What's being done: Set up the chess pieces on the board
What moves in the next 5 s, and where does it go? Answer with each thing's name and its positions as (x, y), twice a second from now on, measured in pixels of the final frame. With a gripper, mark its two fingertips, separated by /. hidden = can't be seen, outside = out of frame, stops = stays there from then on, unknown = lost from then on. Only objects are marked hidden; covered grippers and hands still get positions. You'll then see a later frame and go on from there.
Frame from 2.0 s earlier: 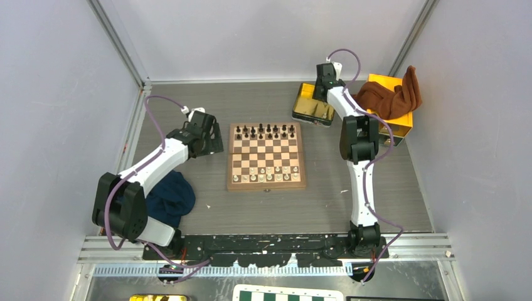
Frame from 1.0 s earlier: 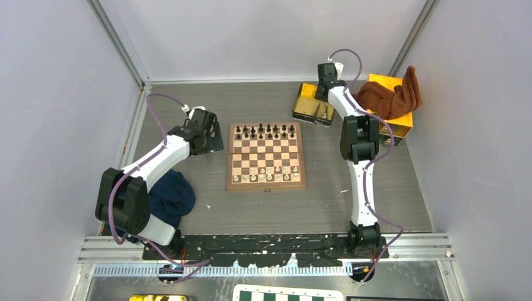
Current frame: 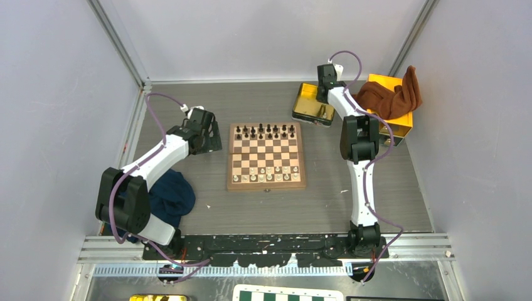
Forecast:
robot's right gripper: (325, 101)/(326, 101) (325, 101)/(326, 101) (308, 93)/(310, 93) (265, 119)/(267, 118) (247, 155)/(249, 154) (247, 168)/(248, 168) stops

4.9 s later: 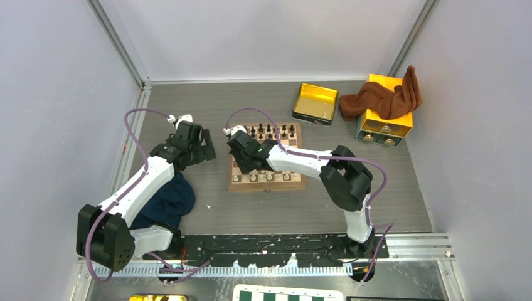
robot's right gripper: (243, 168)/(244, 167) (243, 168)/(245, 167) (243, 170)/(247, 168) (243, 171)/(248, 168) (240, 164)/(245, 161) (263, 118)/(272, 116) (304, 102)/(313, 102) (318, 106)/(327, 108) (319, 111)/(328, 113) (321, 112)/(327, 114) (326, 113)/(326, 114)

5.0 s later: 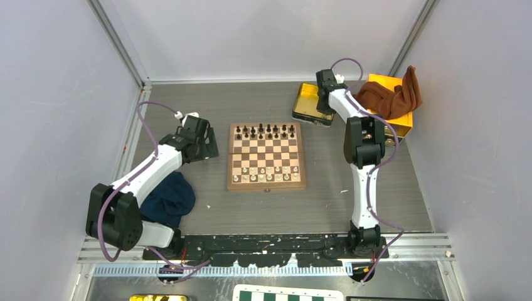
robot's left gripper: (188, 158)/(212, 153) (187, 158)/(211, 152) (180, 152)/(205, 145) (176, 151)/(202, 143) (173, 151)/(198, 143) (172, 152)/(197, 143) (170, 153)/(195, 145) (168, 156)/(193, 148) stops
robot's right gripper: (326, 113)/(327, 114) (327, 109)/(328, 109) (310, 96)/(311, 96) (266, 123)/(267, 123) (243, 149)/(244, 148) (236, 159)/(236, 158) (236, 163)/(237, 163) (235, 167)/(236, 167) stops

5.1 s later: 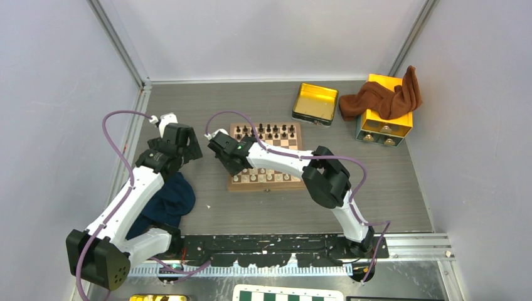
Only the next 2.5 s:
robot's left gripper: (168, 158)/(194, 150) (168, 159)/(194, 150) (169, 156)/(195, 148) (175, 146)/(200, 139) (178, 142)/(203, 136) (179, 141)/(204, 135)
robot's right gripper: (234, 171)/(237, 168) (234, 171)/(238, 168) (249, 135)/(257, 131) (321, 119)/(339, 119) (335, 127)/(360, 131) (337, 130)/(361, 136)

